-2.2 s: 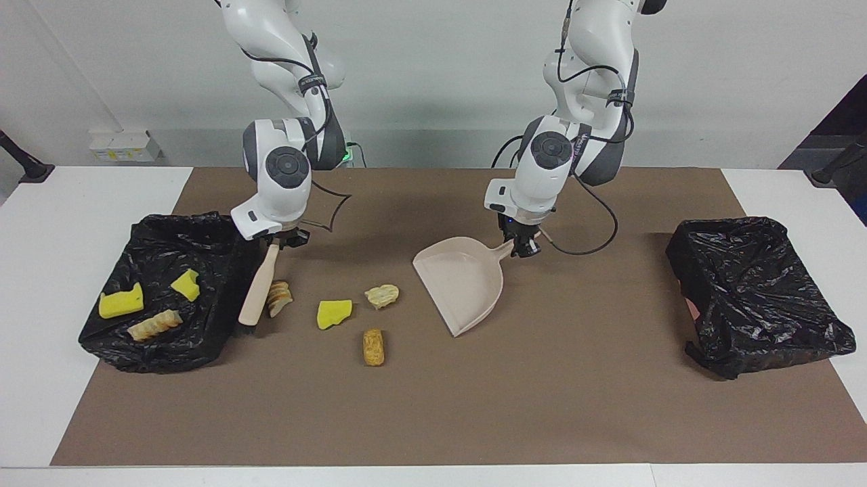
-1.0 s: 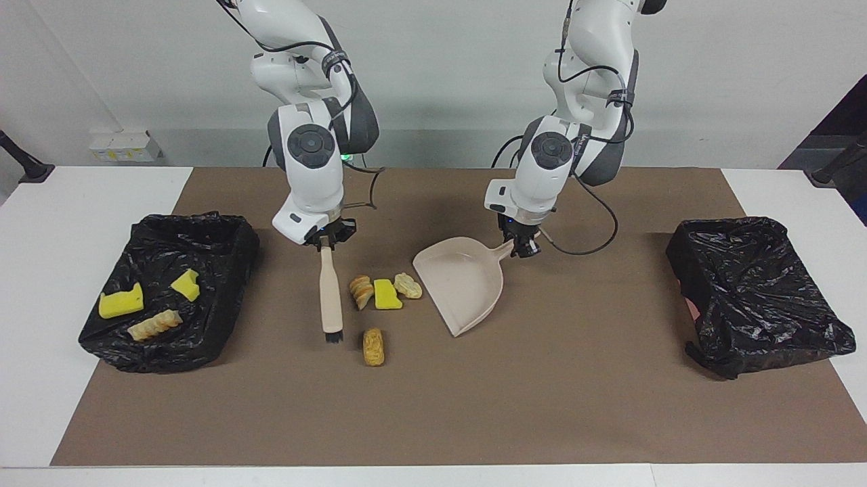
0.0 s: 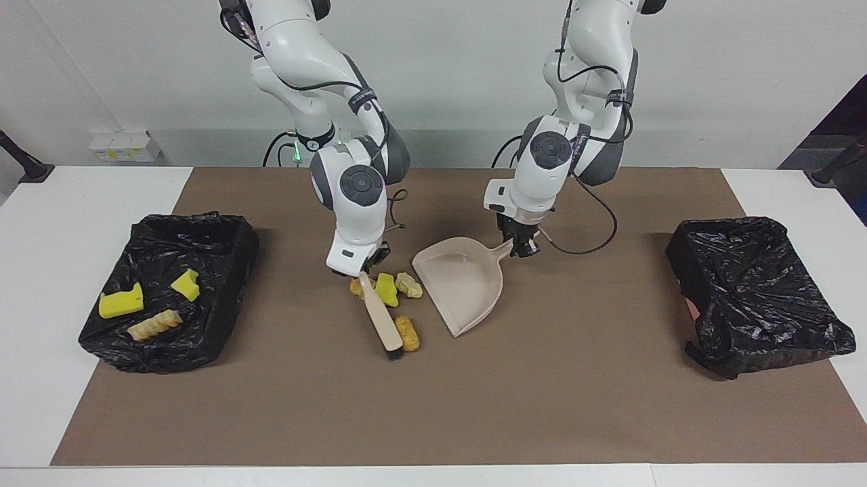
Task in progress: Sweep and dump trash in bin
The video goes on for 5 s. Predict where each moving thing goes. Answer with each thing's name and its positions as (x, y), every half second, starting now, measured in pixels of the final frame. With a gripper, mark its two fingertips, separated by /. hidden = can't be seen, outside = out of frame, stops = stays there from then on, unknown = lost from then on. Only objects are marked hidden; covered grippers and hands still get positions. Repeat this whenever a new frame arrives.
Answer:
beige hand brush: (379, 314) (431, 289) (371, 292) (304, 293) (299, 280) (360, 280) (396, 279) (401, 280) (387, 275) (413, 250) (447, 229)
beige dustpan: (462, 280) (462, 280) (462, 275) (462, 271) (462, 273) (462, 273) (463, 275) (466, 279) (486, 288) (549, 295) (657, 288)
striped croissant piece: (360, 289) (363, 287) (363, 287) (363, 287) (363, 287) (391, 289) (426, 287) (456, 287) (479, 298) (546, 308) (656, 302)
yellow sponge piece: (386, 289) (402, 273) (405, 270) (406, 269) (406, 269) (410, 271) (431, 266) (454, 263) (471, 275) (532, 285) (637, 283)
pale bread chunk: (408, 285) (426, 269) (428, 261) (429, 256) (429, 258) (429, 258) (436, 256) (443, 256) (457, 271) (511, 284) (609, 283)
golden brown bread roll: (406, 333) (480, 281) (474, 266) (466, 256) (465, 258) (465, 258) (470, 258) (477, 260) (492, 269) (545, 272) (639, 262)
robot's left gripper: (506, 246)/(513, 255) (506, 246)/(513, 255) (507, 246)/(513, 255) (511, 244)/(516, 254) (510, 243)/(515, 253) (509, 243)/(515, 253) (509, 244)/(515, 253) (508, 244)/(516, 253) (520, 248)/(529, 256) (569, 243)/(581, 249) (656, 227)/(670, 232)
robot's right gripper: (355, 276)/(365, 273) (393, 261)/(401, 255) (368, 256)/(376, 249) (282, 255)/(292, 251) (292, 241)/(303, 240) (347, 243)/(357, 242) (408, 236)/(417, 233) (386, 247)/(395, 244) (363, 241)/(372, 239) (407, 211)/(417, 211) (438, 196)/(447, 196)

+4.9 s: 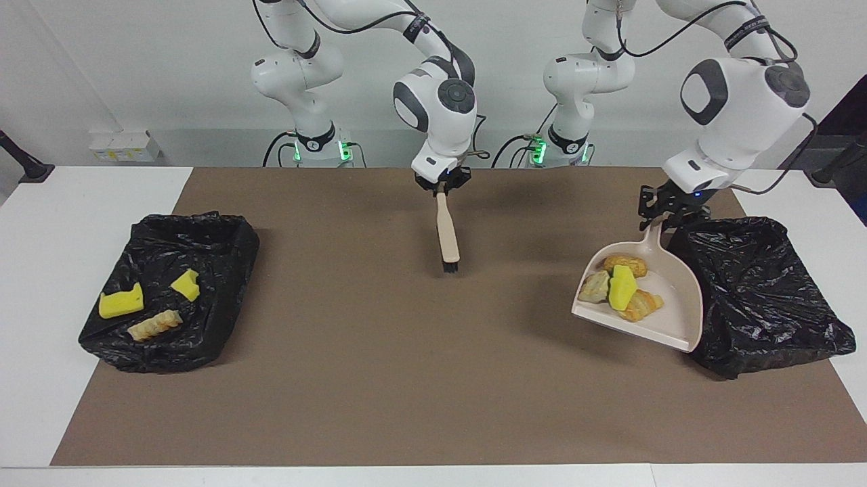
beige dustpan: (642, 291) (754, 268) (803, 252) (819, 244) (830, 246) (799, 265) (726, 288) (603, 311) (488, 333) (463, 331) (454, 334)
striped croissant piece: (641, 306) (752, 281) (804, 265) (785, 265) (720, 269) (717, 269) hidden hidden (717, 269) stops
yellow sponge piece: (622, 287) (729, 262) (777, 247) (765, 266) (757, 303) (756, 303) hidden hidden (756, 303) stops
pale bread chunk: (595, 287) (700, 262) (748, 247) (753, 267) (770, 312) stops
golden brown bread roll: (625, 265) (731, 243) (791, 229) (781, 239) (749, 266) (749, 266) hidden hidden (749, 266) stops
robot's left gripper: (644, 229)/(658, 233) (750, 206)/(765, 211) (835, 191)/(853, 196) outside outside (856, 199)/outside (730, 222)/(748, 226) (574, 244)/(589, 246) (476, 271)/(489, 272) (462, 271)/(474, 273) (451, 280)/(463, 281)
robot's right gripper: (435, 196)/(444, 195) (445, 202)/(456, 202) (426, 193)/(461, 193) (373, 190)/(412, 184) (285, 196)/(329, 188) (218, 189)/(266, 183) (191, 183)/(241, 178) stops

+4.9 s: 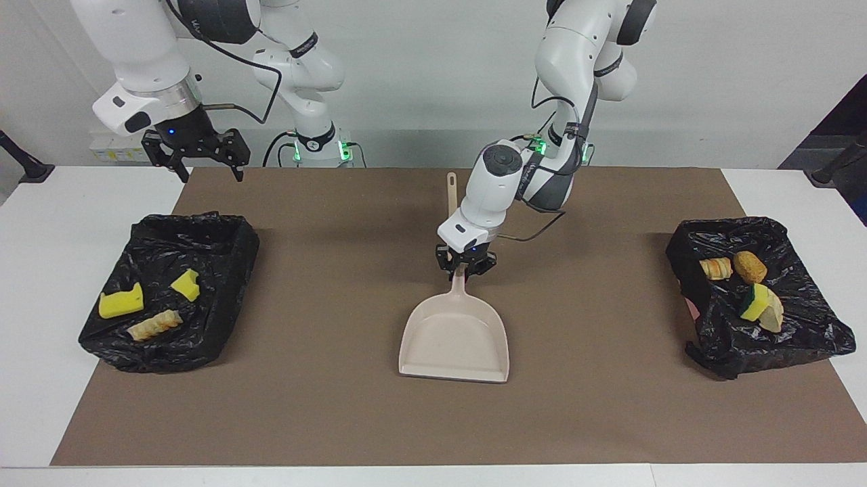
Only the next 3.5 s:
robot's left gripper: (451, 279)/(463, 281) (450, 282)/(471, 284) (493, 281)/(532, 280) (580, 245)/(622, 244) (631, 190)/(676, 192) (645, 158)/(692, 160) stops

